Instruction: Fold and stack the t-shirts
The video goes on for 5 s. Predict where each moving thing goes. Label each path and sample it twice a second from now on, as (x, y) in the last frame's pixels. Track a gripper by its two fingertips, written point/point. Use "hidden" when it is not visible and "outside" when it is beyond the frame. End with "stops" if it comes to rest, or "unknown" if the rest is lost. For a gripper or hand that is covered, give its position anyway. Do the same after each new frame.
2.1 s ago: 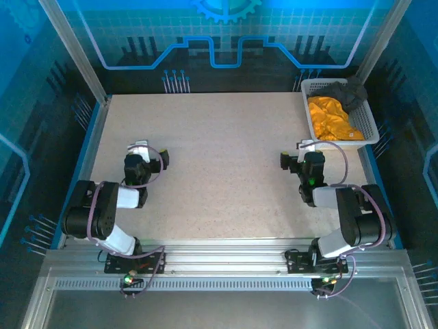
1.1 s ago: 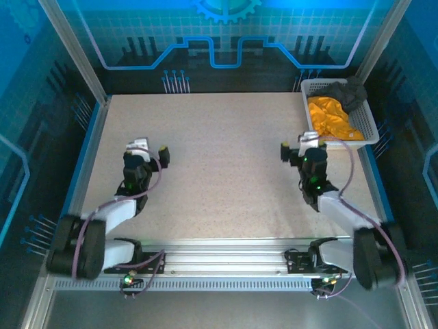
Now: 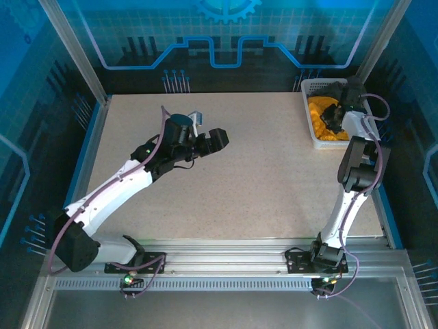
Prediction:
orange t-shirt: (331, 121) (331, 116) (308, 89) (249, 141) (245, 147) (245, 147) (245, 147) (247, 146) (255, 149) (261, 146) (262, 146)
robot's left gripper: (208, 146)/(227, 138) (206, 147)/(224, 140) (192, 152)/(212, 143) (158, 164)/(178, 152) (192, 186)/(210, 176) (210, 192)/(226, 179) (213, 188)/(219, 180) (219, 161)/(219, 161) (219, 159)/(225, 153) (221, 188)/(235, 176) (222, 179)/(227, 171)
robot's right gripper: (323, 119)/(326, 122) (343, 91)/(344, 92) (320, 2)/(321, 3) (167, 113)/(182, 111) (262, 130)/(277, 134) (280, 159)/(295, 167) (277, 162)/(285, 167) (278, 146)/(279, 146) (282, 125)/(283, 126) (278, 118)/(279, 118) (278, 121)/(278, 121)

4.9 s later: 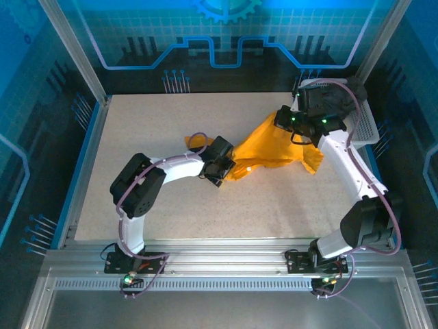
orange t-shirt: (261, 146) (263, 145) (257, 159) (255, 167) (255, 163) (257, 159) (283, 136) (268, 144) (238, 163) (223, 171) (222, 171)
robot's left gripper: (222, 179)/(230, 168) (227, 166)/(228, 166) (241, 141)/(241, 141) (242, 137)/(242, 137) (240, 133)/(240, 133) (241, 128)/(241, 128) (272, 149)/(272, 149) (206, 150)/(207, 150) (152, 183)/(152, 180) (153, 160)/(154, 158) (142, 182)/(148, 174)
robot's right gripper: (277, 118)/(278, 118) (281, 124)/(282, 124) (278, 103)/(290, 108) (273, 169)/(286, 177) (252, 199)/(267, 199) (275, 165)/(276, 165) (315, 76)/(316, 76) (205, 90)/(209, 90) (204, 121)/(215, 122) (256, 153)/(265, 155) (266, 170)/(275, 172)

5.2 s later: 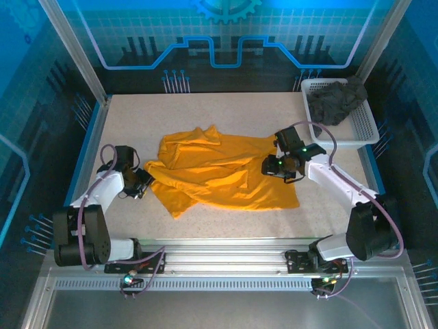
robot's left gripper: (146, 190)/(151, 183) (146, 186)/(152, 180) (149, 181)/(154, 177) (152, 179)/(152, 179) (149, 176)/(149, 176) (149, 179)/(149, 179) (148, 180)/(149, 180) (148, 179)/(148, 179) (141, 179)/(141, 179) stops
robot's right gripper: (265, 170)/(274, 172) (265, 172)/(273, 173) (266, 172)/(274, 174) (272, 172)/(280, 174) (292, 189)/(300, 195) (290, 188)/(290, 188) (297, 183)/(297, 183) (294, 186)/(295, 186) (290, 178)/(301, 183) (289, 209)/(301, 215) (289, 211)/(290, 212)

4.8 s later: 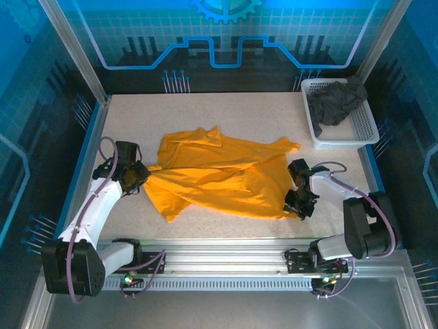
orange t-shirt: (220, 175) (214, 163) (221, 113) (212, 118) (205, 122) (202, 121) (206, 134) (207, 137) (207, 137) (206, 140) (201, 150)
robot's left gripper: (140, 178)/(141, 178) (150, 153)/(150, 153) (114, 68)/(114, 68) (87, 45)/(87, 45) (113, 44)/(113, 44) (109, 93)/(109, 92) (147, 185)/(153, 170) (170, 214)/(177, 201) (180, 213)/(180, 213) (158, 207)/(158, 207) (148, 217)/(148, 217)
robot's right gripper: (288, 213)/(295, 216) (283, 153)/(283, 153) (315, 67)/(316, 67) (319, 57)/(320, 57) (296, 47)/(297, 48) (310, 99)/(310, 100) (289, 165)/(300, 173) (292, 174)/(302, 180) (292, 174)/(302, 180) (295, 178)/(305, 184) (287, 180)/(295, 184)

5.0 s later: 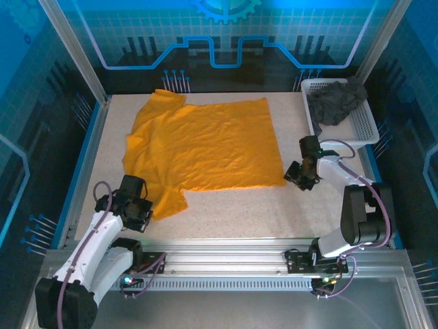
orange t-shirt: (201, 150) (201, 150) (205, 152) (215, 158) (219, 158) (219, 147) (219, 145) stops
robot's left gripper: (148, 218)/(148, 217) (149, 213)/(149, 213) (150, 212)/(150, 212) (163, 219)/(163, 219) (162, 194)/(162, 193) (161, 154)/(162, 154) (162, 136)/(162, 136) (164, 128)/(164, 128) (166, 125)/(167, 124) (139, 163)/(148, 152) (142, 180)/(146, 171)
robot's right gripper: (288, 180)/(295, 184) (282, 184)/(288, 188) (284, 181)/(285, 182) (304, 195)/(304, 195) (306, 190)/(306, 190) (303, 171)/(304, 172) (301, 165)/(302, 166) (300, 161)/(300, 161) (296, 154)/(298, 155) (296, 162)/(308, 170) (298, 178)/(306, 185)

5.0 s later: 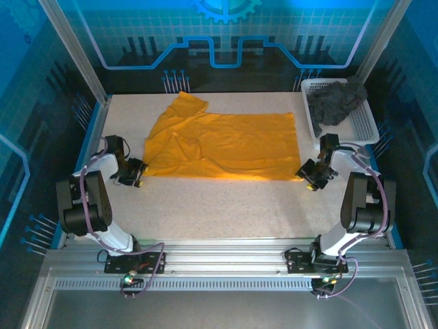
orange t-shirt: (219, 143) (219, 143) (219, 143) (219, 143) (220, 146) (220, 160) (220, 166) stops
robot's left gripper: (142, 181)/(146, 172) (139, 176)/(140, 171) (138, 178)/(140, 170) (145, 180)/(147, 172) (141, 179)/(141, 178) (137, 191)/(137, 191) (136, 204)/(138, 200) (152, 166)/(160, 157) (190, 166)/(197, 164) (194, 164)/(202, 164) (195, 164)/(195, 164)
robot's right gripper: (298, 178)/(306, 185) (299, 180)/(300, 181) (300, 178)/(301, 178) (301, 178)/(302, 178) (303, 180)/(304, 180) (308, 191)/(308, 191) (306, 203)/(309, 205) (276, 170)/(286, 174) (256, 172)/(264, 175) (258, 179)/(265, 182) (258, 179)/(265, 182)

